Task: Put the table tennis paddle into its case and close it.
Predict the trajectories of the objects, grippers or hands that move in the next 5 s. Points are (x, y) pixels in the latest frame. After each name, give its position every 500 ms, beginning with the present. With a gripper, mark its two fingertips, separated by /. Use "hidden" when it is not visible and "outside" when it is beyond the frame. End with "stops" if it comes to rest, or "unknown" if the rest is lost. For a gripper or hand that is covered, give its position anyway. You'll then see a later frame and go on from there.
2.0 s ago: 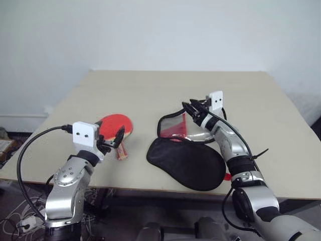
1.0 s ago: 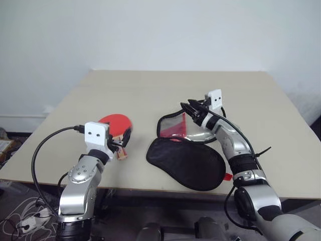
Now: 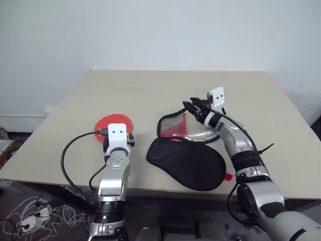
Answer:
left gripper: (107, 134)/(130, 133) (107, 143)/(129, 142) (108, 144)/(129, 141) (113, 143)/(126, 141) (115, 142)/(125, 141) (115, 142)/(126, 141) (114, 139)/(125, 138) (113, 140)/(126, 139) (111, 139)/(131, 138) (111, 138)/(132, 137) (112, 137)/(130, 136)
right gripper: (183, 101)/(190, 98) (184, 101)/(191, 97) (183, 103)/(190, 99) (182, 105)/(189, 101) (182, 106)/(189, 101) (181, 109)/(187, 103) (181, 111)/(187, 106) (181, 112)/(187, 106) stops

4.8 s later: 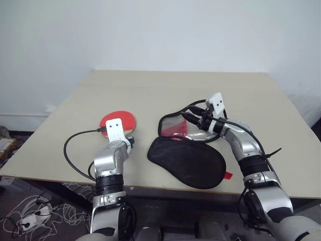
red table tennis paddle: (117, 129) (118, 128) (118, 127) (117, 124) (121, 110) (145, 97) (171, 110) (188, 129) (193, 141) (194, 150) (194, 159)
left gripper: (111, 137)/(132, 136) (113, 137)/(128, 136) (114, 136)/(125, 135) (114, 134)/(124, 133) (115, 124)/(125, 123) (131, 114)/(140, 116) (151, 122)/(157, 128) (164, 133)/(167, 142) (168, 138)/(169, 148) (168, 141)/(167, 152) (168, 144)/(166, 155)
right gripper: (182, 113)/(188, 107) (182, 114)/(188, 108) (182, 114)/(188, 108) (182, 114)/(188, 108) (184, 112)/(190, 106) (198, 103)/(205, 97) (220, 96)/(228, 92) (235, 98)/(243, 95) (240, 104)/(248, 101) (241, 109)/(250, 106) (243, 114)/(251, 111)

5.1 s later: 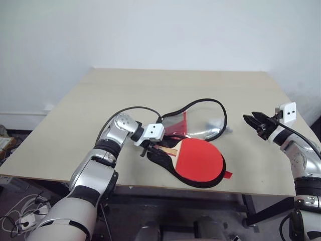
left gripper: (168, 144)/(166, 155) (168, 145)/(166, 156) (173, 142)/(168, 157) (181, 133)/(178, 143) (181, 112)/(185, 122) (169, 112)/(178, 120) (165, 110)/(174, 117) (162, 108)/(172, 114) (150, 94)/(161, 97) (146, 93)/(157, 94) (146, 90)/(157, 92)
right gripper: (243, 115)/(252, 112) (245, 116)/(253, 114) (245, 117)/(254, 114) (242, 117)/(251, 114) (229, 115)/(237, 113) (216, 114)/(229, 111) (214, 114)/(225, 112) (219, 114)/(225, 112) (222, 115)/(226, 114) (223, 118)/(227, 116) (220, 128)/(223, 125)

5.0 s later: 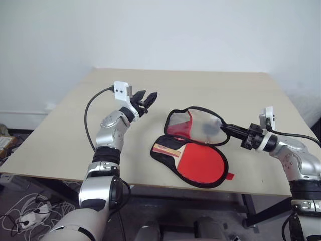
black paddle case with clear lid: (193, 146) (192, 150) (192, 156) (193, 158) (193, 160) stops
left gripper: (146, 90)/(157, 92) (147, 91)/(159, 92) (148, 92)/(159, 94) (149, 92)/(161, 94) (153, 93)/(164, 95) (158, 95)/(169, 97) (172, 111)/(180, 119) (186, 130)/(191, 140) (195, 141)/(197, 148) (199, 149)/(201, 153) (200, 152)/(202, 155)
right gripper: (220, 128)/(223, 125) (216, 137)/(218, 134) (210, 152)/(213, 138) (211, 162)/(213, 145) (219, 173)/(221, 155) (230, 175)/(233, 157) (230, 146)/(240, 133) (226, 127)/(240, 118) (223, 123)/(238, 115) (222, 121)/(238, 113) (215, 119)/(231, 112)

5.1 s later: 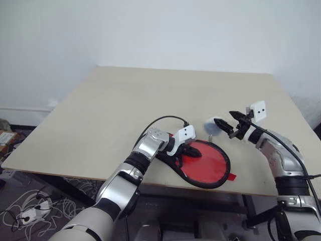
blue and white plush zipper charm: (215, 126) (215, 126) (214, 126) (213, 126) (215, 128) (224, 131) (229, 134) (239, 138) (245, 143) (251, 150) (255, 159)
right gripper: (214, 118)/(229, 111) (207, 126)/(220, 119) (206, 126)/(218, 119) (210, 125)/(215, 121) (213, 126)/(218, 123) (222, 130)/(226, 127) (227, 132)/(231, 130) (238, 136)/(242, 134) (244, 141)/(247, 139) (250, 148)/(253, 146) (254, 158)/(257, 155)

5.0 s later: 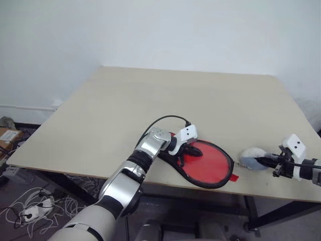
blue and white plush zipper charm: (255, 159) (255, 169) (252, 175) (247, 182) (240, 186) (231, 189) (217, 192) (203, 187) (192, 180) (183, 173) (178, 168)
right gripper: (254, 158)/(257, 155) (254, 169)/(256, 165) (250, 176)/(253, 172) (244, 184)/(247, 179) (236, 188)/(239, 183) (228, 191)/(231, 186) (215, 194)/(218, 189) (201, 189)/(204, 185) (190, 181)/(193, 177) (181, 173)/(184, 169) (176, 167)/(179, 164)

